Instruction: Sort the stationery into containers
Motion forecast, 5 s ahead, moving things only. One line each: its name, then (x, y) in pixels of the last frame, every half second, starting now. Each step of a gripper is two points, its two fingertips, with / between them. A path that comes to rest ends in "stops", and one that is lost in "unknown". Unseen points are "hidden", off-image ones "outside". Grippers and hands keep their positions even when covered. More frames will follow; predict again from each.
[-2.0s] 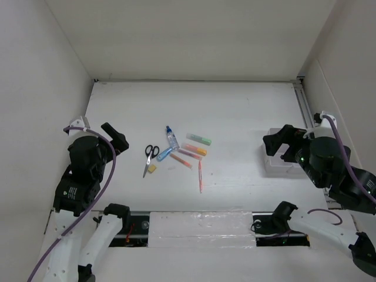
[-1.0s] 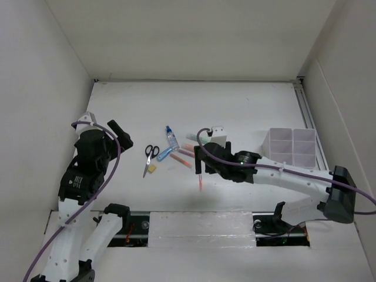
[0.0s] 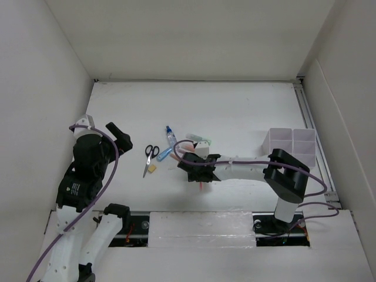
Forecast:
thin orange highlighter pen: (200, 177) (200, 177) (200, 175) (206, 169) (222, 153) (234, 149) (240, 151) (245, 152) (246, 155) (245, 158) (243, 159)
robot's left gripper: (107, 147)/(128, 135) (106, 147)/(128, 135) (106, 147)/(128, 136) (116, 146)/(137, 136) (138, 156)/(151, 140) (158, 149)/(171, 130) (170, 167)/(182, 148) (171, 175)/(178, 159) (170, 176)/(176, 162) (171, 171)/(176, 158) (170, 170)/(175, 156)
robot's right gripper: (194, 175)/(207, 174) (195, 176)/(205, 175) (199, 174)/(199, 174) (206, 167)/(206, 167) (224, 149)/(224, 149) (235, 145)/(235, 145) (242, 144)/(242, 144) (246, 149)/(246, 149) (247, 152)/(247, 152) (244, 154)/(244, 154) (242, 155)/(242, 155)

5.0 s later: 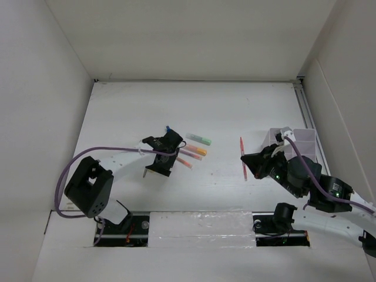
thin orange highlighter pen: (243, 159) (242, 159) (239, 160) (229, 166) (226, 166) (230, 160) stops
robot's left gripper: (170, 170)/(175, 157) (157, 158)/(167, 139) (155, 141)/(178, 135) (158, 141)/(180, 148) (154, 160)/(170, 144) (167, 174)/(174, 156) (169, 174)/(174, 159) (168, 172)/(171, 161) (173, 169)/(176, 160) (171, 173)/(174, 164) (168, 175)/(171, 166)
robot's right gripper: (242, 155)/(242, 155) (241, 156)/(241, 156) (237, 158)/(237, 158) (219, 172)/(219, 172) (225, 162)/(225, 162) (229, 157)/(229, 157) (229, 158)/(229, 158) stops

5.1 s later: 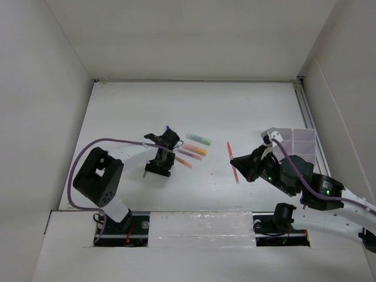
thin orange highlighter pen: (233, 162) (233, 162) (234, 162) (225, 166) (202, 185) (196, 172) (192, 163) (190, 162) (189, 159) (189, 155) (188, 153)
clear pen cap: (172, 168) (172, 168) hidden hidden hidden (183, 126) (181, 125) stops
robot's left gripper: (169, 174)/(171, 165) (171, 170)/(172, 165) (171, 169)/(171, 168) (173, 138)/(174, 137) (185, 127)/(186, 127) (185, 130)/(186, 130) (179, 123)/(180, 123) stops
robot's right gripper: (231, 159)/(231, 159) (231, 159)/(231, 159) (233, 159)/(233, 159) (223, 164)/(223, 164) (199, 183)/(199, 183) (196, 169)/(196, 169) (188, 162)/(188, 162) (189, 158)/(189, 158) (188, 156)/(188, 156) (187, 153)/(187, 153) (186, 151)/(186, 151)

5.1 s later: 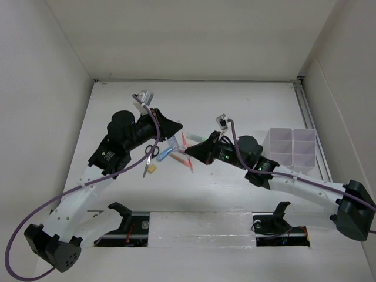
clear pen cap: (180, 124) (180, 126) (180, 128) (180, 127) (182, 128) (184, 130) (184, 130) (182, 129) (182, 130) (183, 131) (183, 133)
robot's left gripper: (181, 124)/(181, 125) (181, 126)/(182, 126) (181, 128)/(182, 128) (181, 128)/(181, 128) (182, 127)/(183, 128) (184, 130)/(185, 130) (185, 131)/(186, 132) (183, 130)/(184, 130) (183, 130)/(184, 131) (183, 133)/(183, 133) (184, 136)/(185, 136)

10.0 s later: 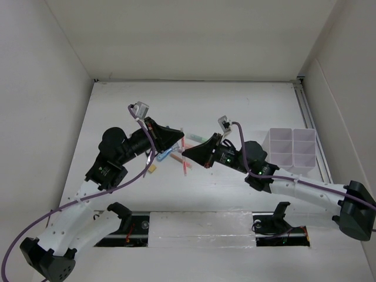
thin orange highlighter pen: (184, 155) (183, 153) (183, 153) (184, 152) (184, 152) (184, 151) (184, 149) (185, 144) (188, 136) (221, 128) (266, 120)
clear pen cap: (182, 132) (183, 132) (182, 133) (182, 133) (182, 133) (182, 132) (182, 131) (182, 126) (187, 117) (224, 111) (275, 106)
robot's left gripper: (183, 133)/(183, 133) (183, 133)/(184, 133) (183, 133)/(184, 134) (183, 134)/(183, 135) (183, 134)/(183, 134) (183, 133)/(183, 134) (183, 134)/(183, 134) (182, 139)/(184, 141) (169, 129)/(183, 137) (156, 134)/(175, 134) (155, 140)/(175, 142)
robot's right gripper: (183, 151)/(183, 151) (182, 150)/(182, 150) (183, 149)/(183, 149) (184, 149)/(184, 149) (183, 148)/(183, 148) (184, 147)/(184, 147) (184, 148)/(184, 148) (184, 144)/(184, 144) (186, 136)/(186, 136) (231, 109)/(231, 109) (291, 111)/(291, 111)

